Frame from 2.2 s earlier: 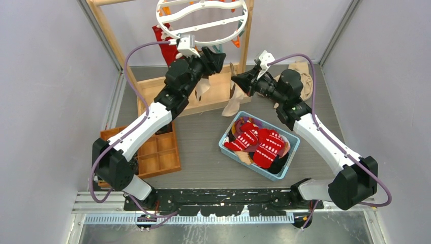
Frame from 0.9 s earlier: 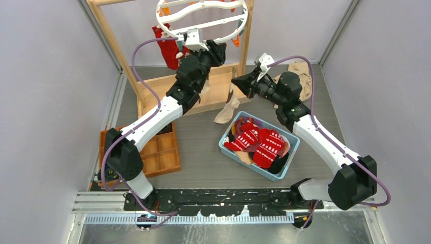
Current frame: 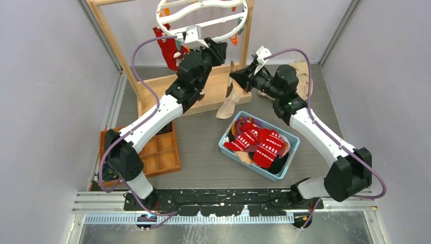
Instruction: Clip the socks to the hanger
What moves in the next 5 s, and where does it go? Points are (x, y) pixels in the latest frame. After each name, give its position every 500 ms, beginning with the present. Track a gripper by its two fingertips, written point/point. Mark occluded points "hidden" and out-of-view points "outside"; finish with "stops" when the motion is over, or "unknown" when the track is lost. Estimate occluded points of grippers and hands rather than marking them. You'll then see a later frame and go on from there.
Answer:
beige and brown striped sock: (230, 98) (227, 90) (226, 85) (224, 86) (224, 86) (222, 86) (223, 86) (220, 88) (220, 86) stops
robot's right gripper: (231, 74)/(231, 73) (228, 67)/(228, 67) (226, 63)/(226, 63) (224, 62)/(225, 61) stops

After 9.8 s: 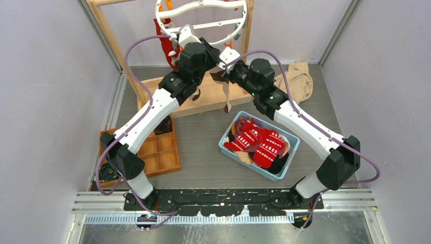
robot's right gripper: (221, 61)/(222, 61) (221, 64)/(221, 64) (222, 66)/(222, 65) (221, 64)/(221, 64) (221, 62)/(221, 62) (231, 66)/(232, 65) (231, 67)/(232, 67) (224, 64)/(224, 64) (221, 63)/(221, 63) stops

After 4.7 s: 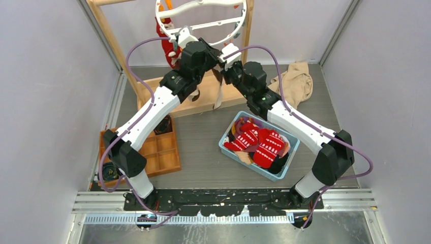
beige and brown striped sock: (218, 84) (219, 84) (220, 85) (220, 86) (221, 87) (222, 88) (220, 85) (217, 84) (217, 81) (218, 79) (216, 75)
robot's left gripper: (213, 54)/(217, 51) (214, 53)/(217, 51) (214, 53)/(217, 51) (214, 54)/(218, 51) (214, 53)/(218, 50) (215, 53)/(219, 50) (213, 55)/(222, 49) (208, 59)/(221, 51) (203, 69)/(218, 63) (196, 96)/(212, 104) (190, 123)/(203, 132)
robot's right gripper: (220, 63)/(220, 63) (219, 63)/(220, 62) (219, 63)/(220, 62) (220, 63)/(221, 62) (220, 61)/(220, 61) (220, 60)/(221, 59) (222, 59)/(222, 59) (219, 61)/(225, 57) (217, 74)/(232, 61) (241, 87)/(255, 76) (249, 127)/(259, 114)

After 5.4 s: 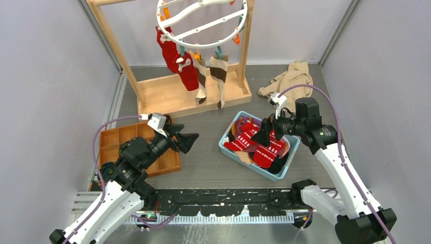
red sock with white pattern: (269, 148) (269, 148) (269, 148) (269, 148) (266, 142) (260, 136) (250, 131) (246, 131) (246, 133) (241, 137) (233, 141)
robot's left gripper: (184, 125)/(198, 133) (189, 130)/(200, 133) (188, 129)/(198, 130) (188, 130)/(197, 130) (190, 131)/(198, 130) (203, 126)/(209, 122) (229, 129)/(232, 118) (236, 122)/(235, 108) (238, 117)/(238, 108) (236, 114)/(236, 114) (223, 125)/(223, 126)
robot's right gripper: (252, 138)/(263, 127) (260, 141)/(271, 135) (269, 137)/(276, 134) (271, 135)/(273, 135) (271, 131)/(271, 131) (264, 117)/(264, 116) (254, 112)/(254, 112) (246, 118)/(246, 118) (247, 123)/(247, 123) (249, 135)/(251, 127) (243, 140)/(246, 119)

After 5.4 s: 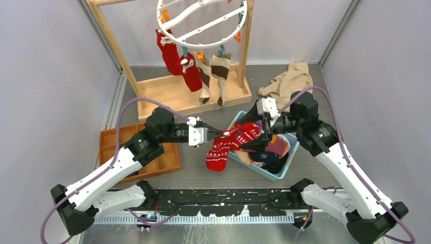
red sock with white pattern: (227, 145) (230, 146) (235, 147) (236, 147) (236, 147) (235, 143) (229, 134) (223, 125) (220, 118) (223, 116) (224, 115)
robot's left gripper: (226, 133)/(226, 134) (229, 134)/(229, 135) (222, 126)/(225, 139) (233, 128)/(235, 140) (236, 134)/(236, 135) (232, 132)/(232, 133) (228, 120)/(228, 121) (222, 110)/(223, 111) (219, 102)/(220, 102) (224, 100)/(224, 100) (226, 99)/(226, 100)
robot's right gripper: (239, 145)/(237, 122) (236, 132)/(236, 131) (240, 134)/(240, 133) (240, 133)/(240, 132) (240, 133)/(240, 132) (247, 120)/(251, 107) (246, 82)/(258, 68) (237, 51)/(249, 39) (234, 41)/(244, 29) (233, 37)/(242, 27) (229, 37)/(237, 28)

